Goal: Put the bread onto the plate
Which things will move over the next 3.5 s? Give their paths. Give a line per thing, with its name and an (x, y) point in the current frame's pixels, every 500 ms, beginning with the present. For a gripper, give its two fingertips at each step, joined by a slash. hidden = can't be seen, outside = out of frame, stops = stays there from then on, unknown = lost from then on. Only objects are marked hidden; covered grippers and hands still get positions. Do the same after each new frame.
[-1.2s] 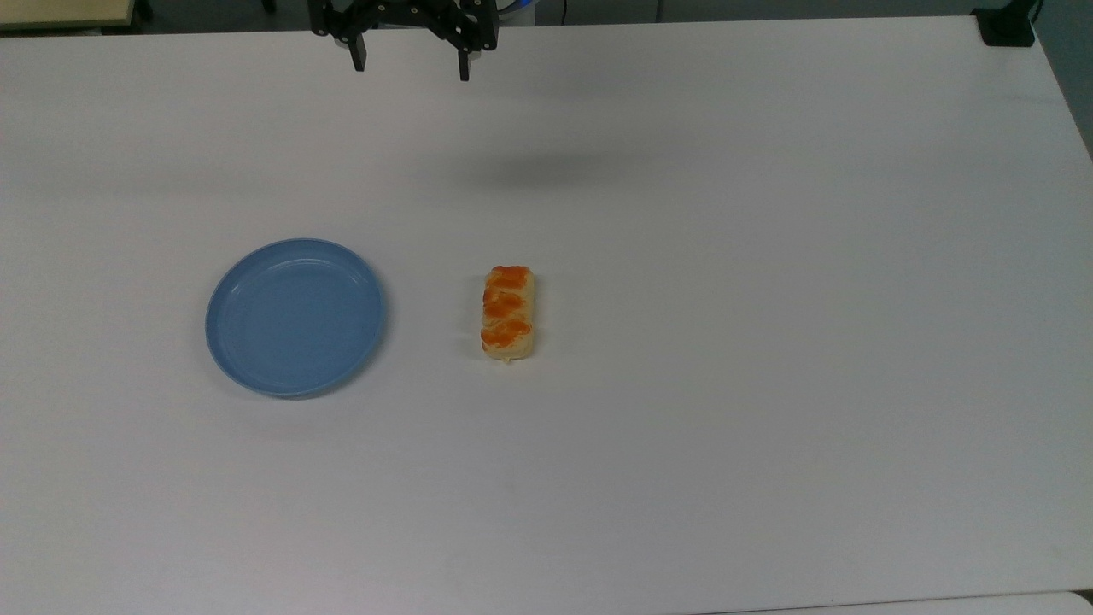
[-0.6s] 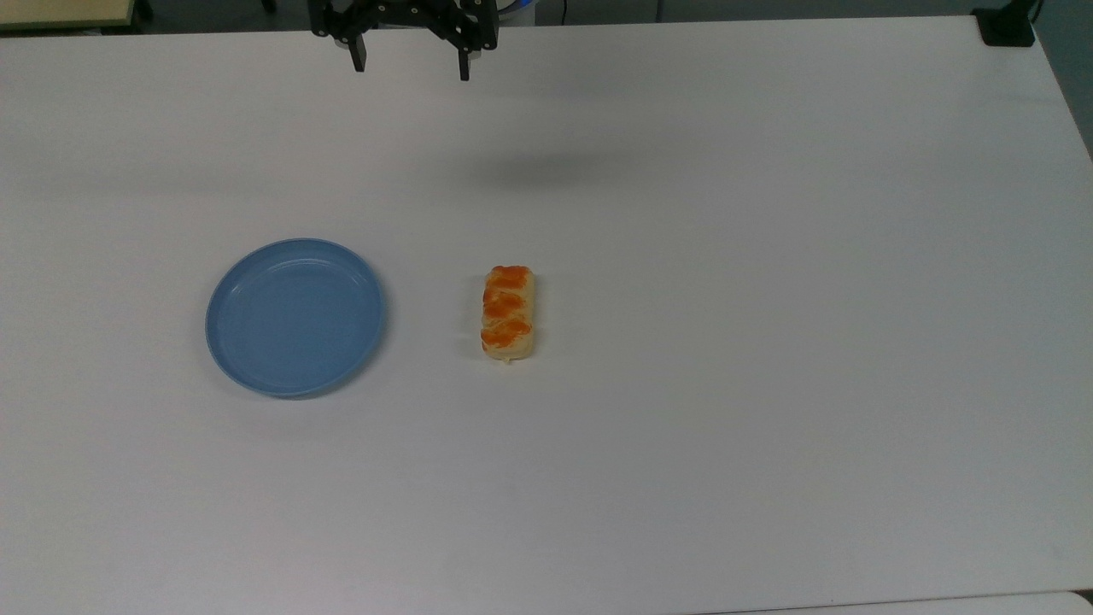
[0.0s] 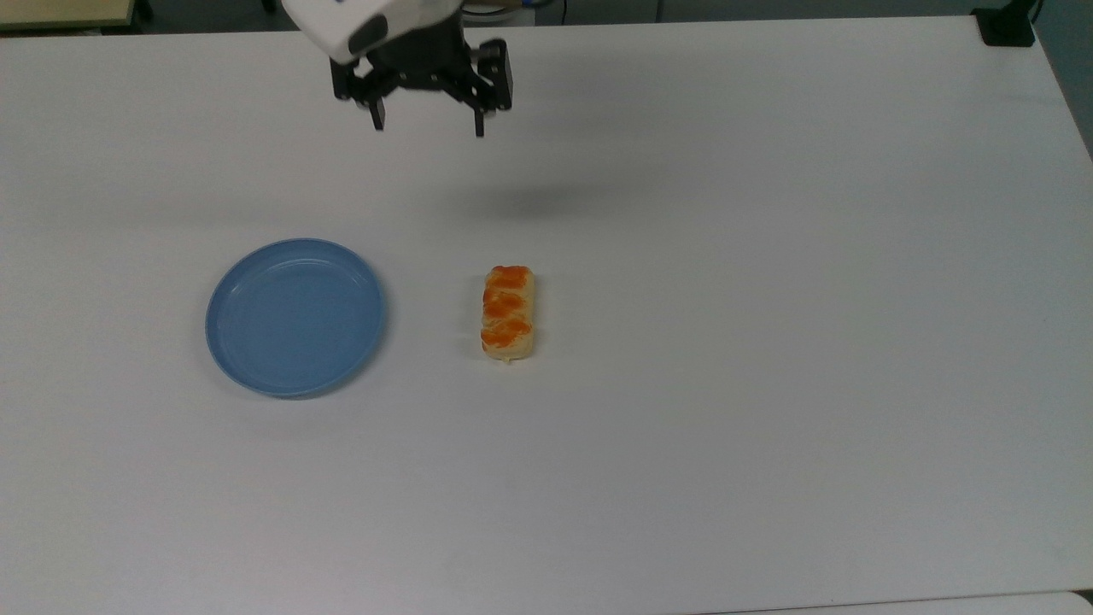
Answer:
golden bread loaf: (509, 313) (509, 313) (510, 313) (513, 314) (459, 293) (340, 288) (305, 310) (303, 317)
gripper: (383, 124)/(473, 129) (450, 248)/(530, 248) (475, 303)/(549, 305) (494, 313)/(530, 314) (457, 295)/(489, 294) (306, 279)/(340, 273) (277, 315)/(326, 305) (256, 313)/(330, 299)

